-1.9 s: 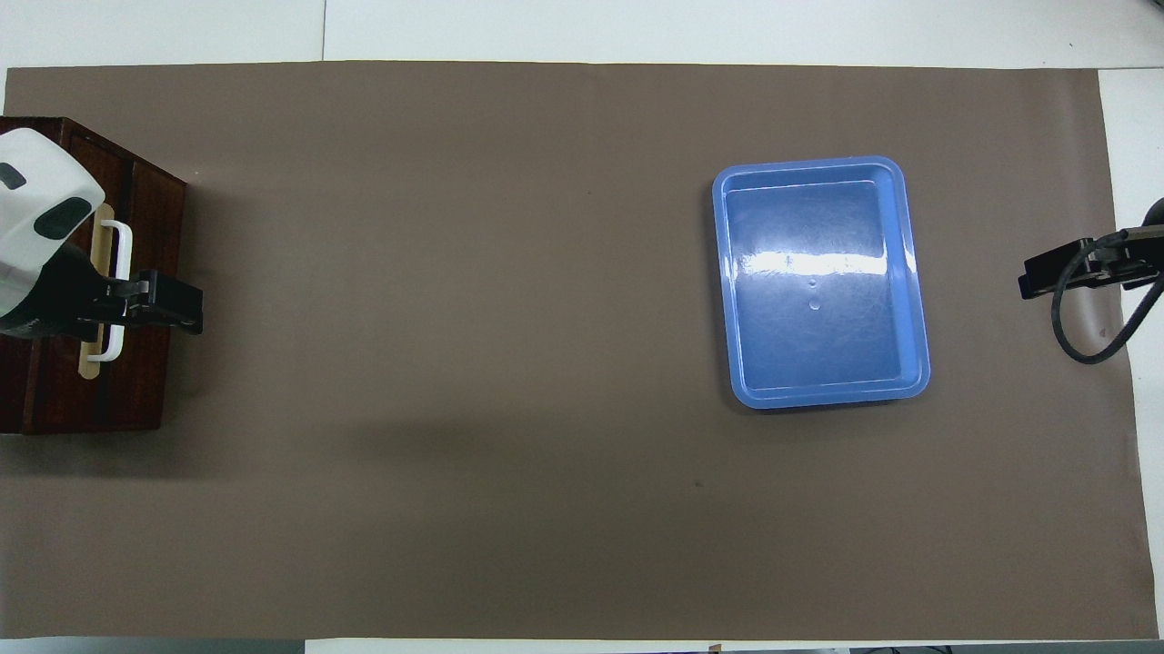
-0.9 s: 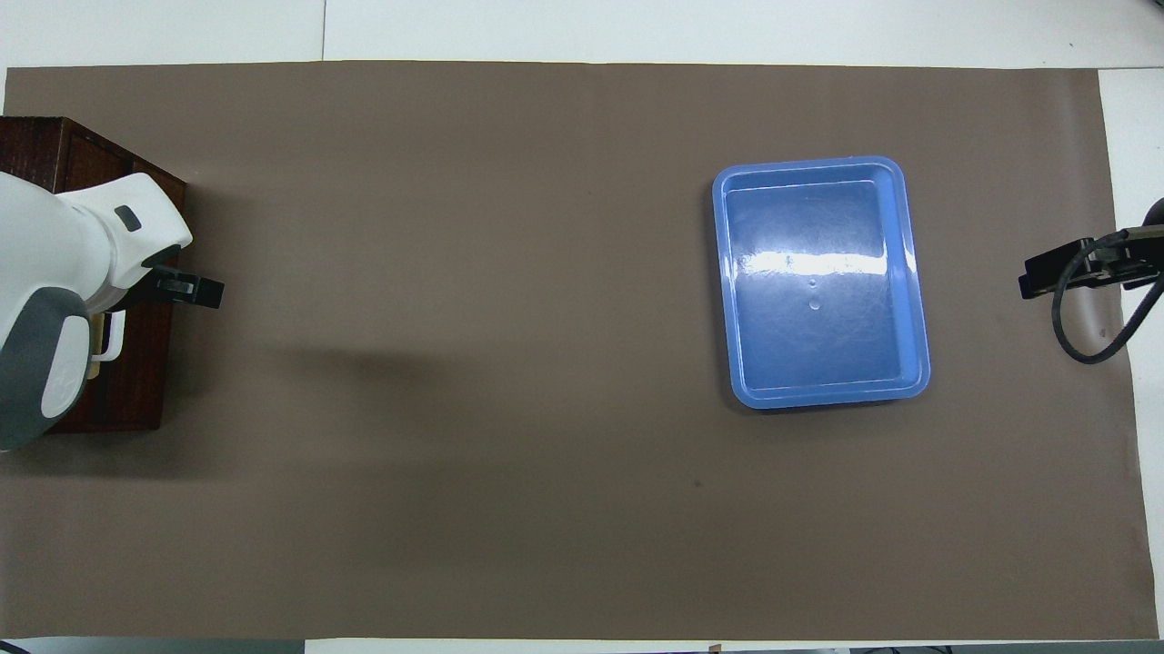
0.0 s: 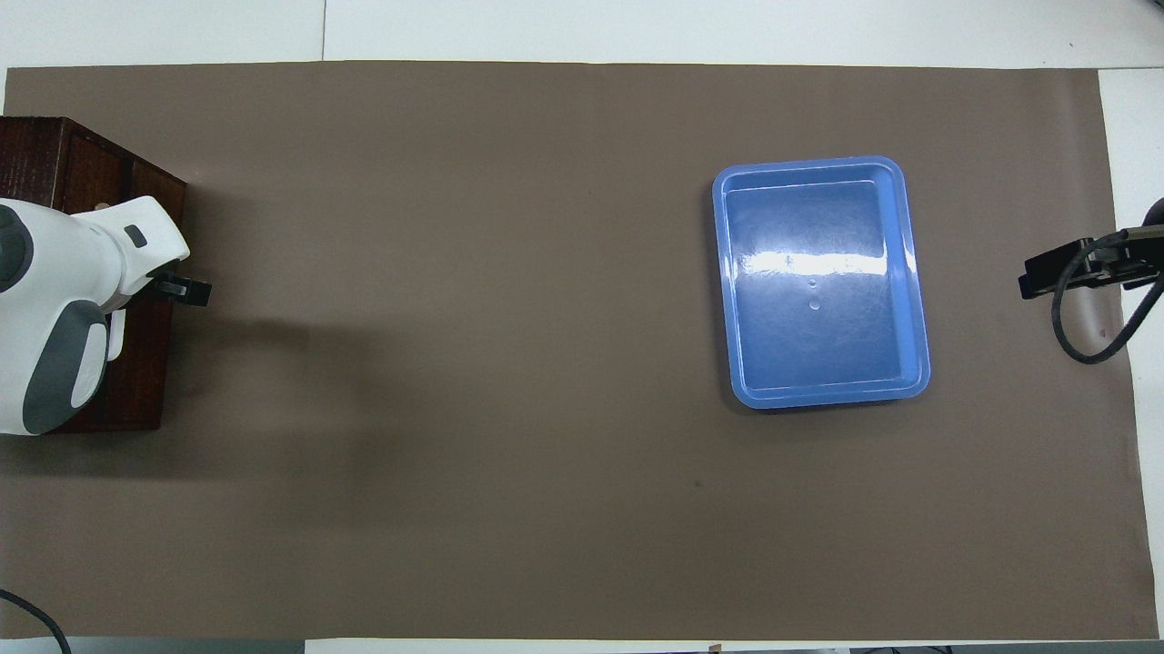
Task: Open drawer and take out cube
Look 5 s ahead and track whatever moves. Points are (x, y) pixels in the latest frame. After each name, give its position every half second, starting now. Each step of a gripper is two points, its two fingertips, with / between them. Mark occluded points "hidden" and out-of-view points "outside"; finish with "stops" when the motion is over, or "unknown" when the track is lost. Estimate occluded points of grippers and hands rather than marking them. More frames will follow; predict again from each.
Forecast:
wooden drawer with white handle: (51, 287) (118, 287) (147, 289) stops
yellow cube: hidden hidden hidden (144, 334) (144, 334) (144, 334) (144, 334) (144, 328) (228, 306) (337, 296) (451, 320)
robot's left gripper: (188, 287)/(108, 269) (293, 291)/(217, 276) (339, 306)/(263, 295) (229, 256)/(135, 275) (163, 269)/(101, 332) (136, 282)/(115, 356) (131, 290)/(118, 364) (128, 303)/(122, 346) (127, 259)/(122, 308) (333, 270)/(336, 319) (479, 318)/(492, 360)
robot's right gripper: (1123, 277)/(1028, 286) (1124, 277)/(1029, 286) (1125, 278)/(1029, 286) (1125, 276)/(1030, 288) (1127, 277)/(1032, 288) (1118, 287)/(1024, 296) (1018, 324)/(934, 303) (851, 329)/(788, 278) (759, 325)/(717, 259) (680, 354)/(646, 285) (621, 360)/(594, 293)

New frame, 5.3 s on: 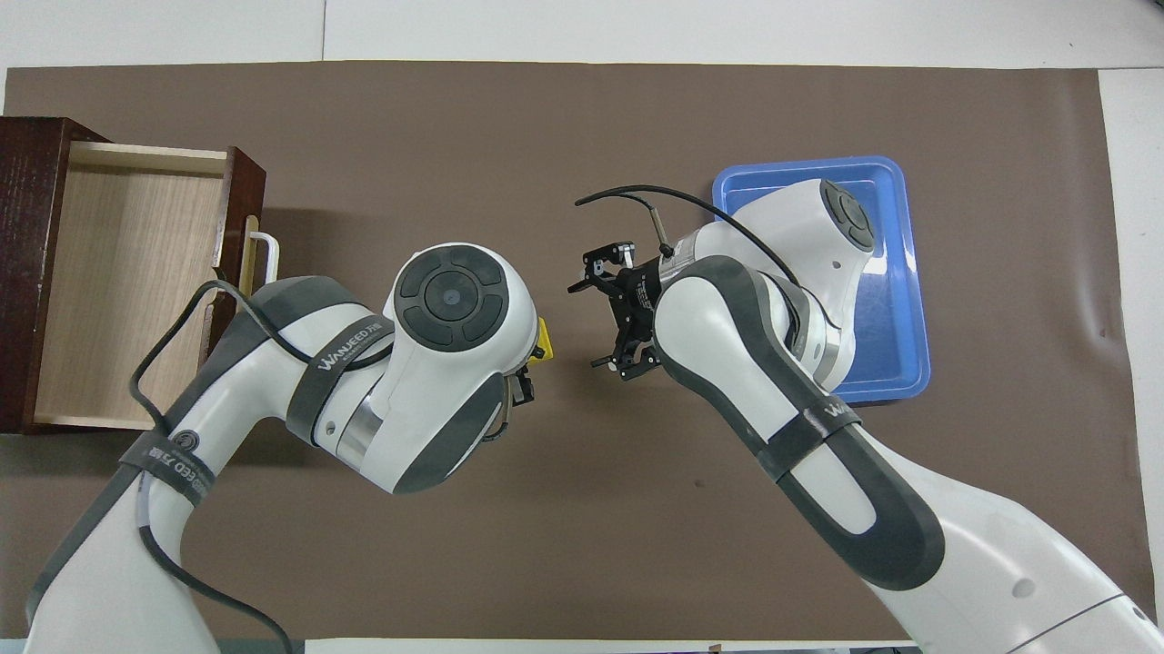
wooden drawer with white handle: (149, 289) (149, 289) (149, 289) (149, 289) (149, 289) (149, 289) (149, 289) (143, 287) (115, 286) (51, 287) (51, 287)
yellow cube: (527, 338) (548, 326) (552, 319) (553, 318) (553, 318) (551, 314) (613, 280) (710, 252) (792, 256) (822, 297) (822, 309)
robot's left gripper: (503, 323)/(516, 363) (521, 305)/(535, 344) (529, 299)/(542, 339) (528, 298)/(541, 338) (528, 302)/(540, 342) (494, 276)/(518, 337) (354, 222)/(375, 290) (255, 197)/(265, 268) (191, 187)/(189, 259) (99, 194)/(95, 267) (113, 190)/(103, 263)
robot's right gripper: (595, 359)/(573, 293) (592, 351)/(575, 283) (578, 361)/(558, 294) (567, 365)/(547, 298) (556, 341)/(546, 302) (554, 336)/(544, 296) (589, 314)/(581, 273) (748, 265)/(743, 224) (803, 282)/(798, 244) (818, 323)/(811, 287) (818, 332)/(811, 291)

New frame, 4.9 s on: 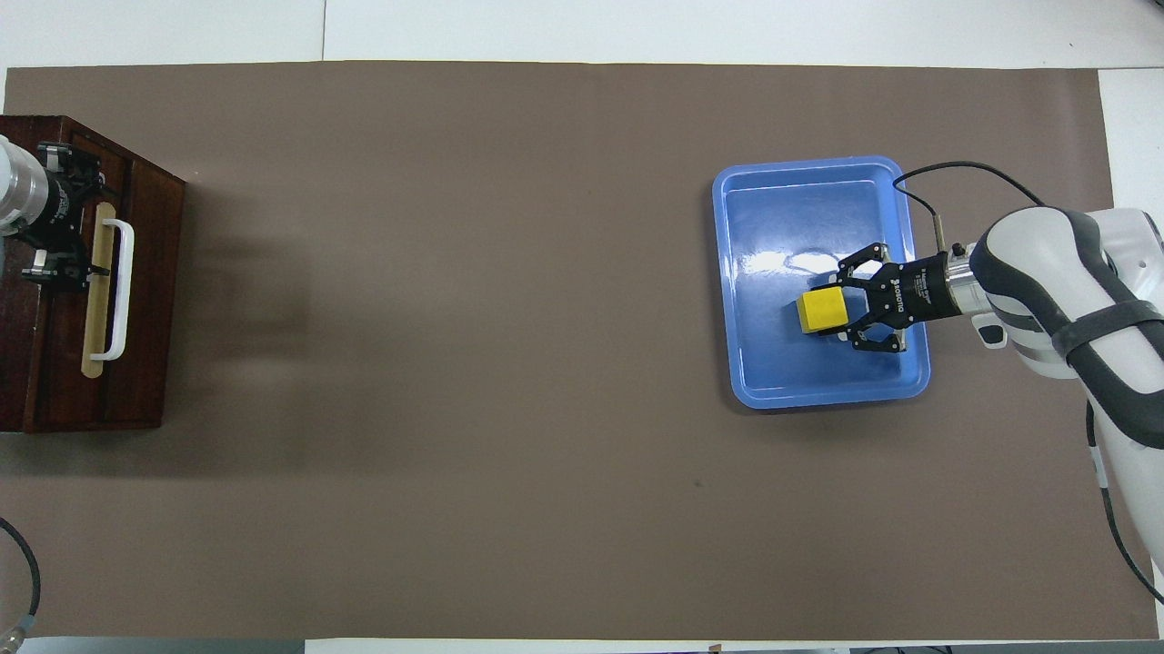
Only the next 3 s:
robot's left gripper: (109, 192)/(100, 264) (145, 212)/(94, 282) (173, 285)/(78, 319) (195, 326)/(96, 344) (192, 344)/(91, 351) (169, 339)/(65, 347) (168, 307)/(64, 313)
robot's right gripper: (818, 331)/(811, 292) (829, 334)/(818, 271) (851, 304)/(835, 232) (908, 308)/(853, 245) (989, 284)/(902, 271) (1073, 271)/(974, 282) (1083, 282)/(985, 293)

